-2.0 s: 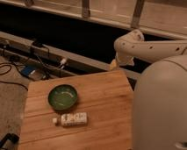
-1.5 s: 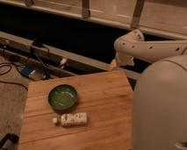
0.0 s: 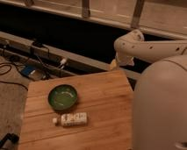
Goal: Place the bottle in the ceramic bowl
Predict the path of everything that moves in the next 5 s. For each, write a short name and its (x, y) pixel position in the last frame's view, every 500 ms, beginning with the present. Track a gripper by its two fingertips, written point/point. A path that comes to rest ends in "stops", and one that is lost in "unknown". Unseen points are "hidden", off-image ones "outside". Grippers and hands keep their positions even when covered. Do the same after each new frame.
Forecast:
robot's right gripper: (111, 70)/(130, 64) (109, 67)/(127, 60) (92, 72)/(104, 57) (89, 77)/(96, 59) (87, 82)/(88, 63) (88, 94)/(87, 74) (91, 101)/(92, 80) (90, 101)/(91, 80) (85, 114)/(85, 91) (83, 128)/(84, 104) (78, 128)/(78, 104)

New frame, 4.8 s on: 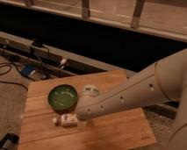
plastic bottle with white label: (71, 120) (71, 120) (71, 120) (71, 120) (71, 120) (71, 121) (72, 118) (76, 110) (69, 101) (63, 93) (59, 86)
robot's right gripper: (80, 128)/(81, 105) (76, 126)/(76, 104) (77, 125)/(76, 103) (78, 124)/(77, 104) (79, 127)/(78, 108) (79, 124)/(79, 117) (80, 119)/(80, 118) (86, 111)/(86, 110) (82, 101)/(82, 100) (69, 92)/(69, 91) (66, 85)/(65, 83)

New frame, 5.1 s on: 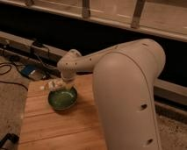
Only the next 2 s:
robot's right gripper: (66, 84)/(65, 83) (66, 85)/(65, 83) (66, 84)/(66, 83) (67, 88)/(65, 80) (68, 92)/(64, 75)

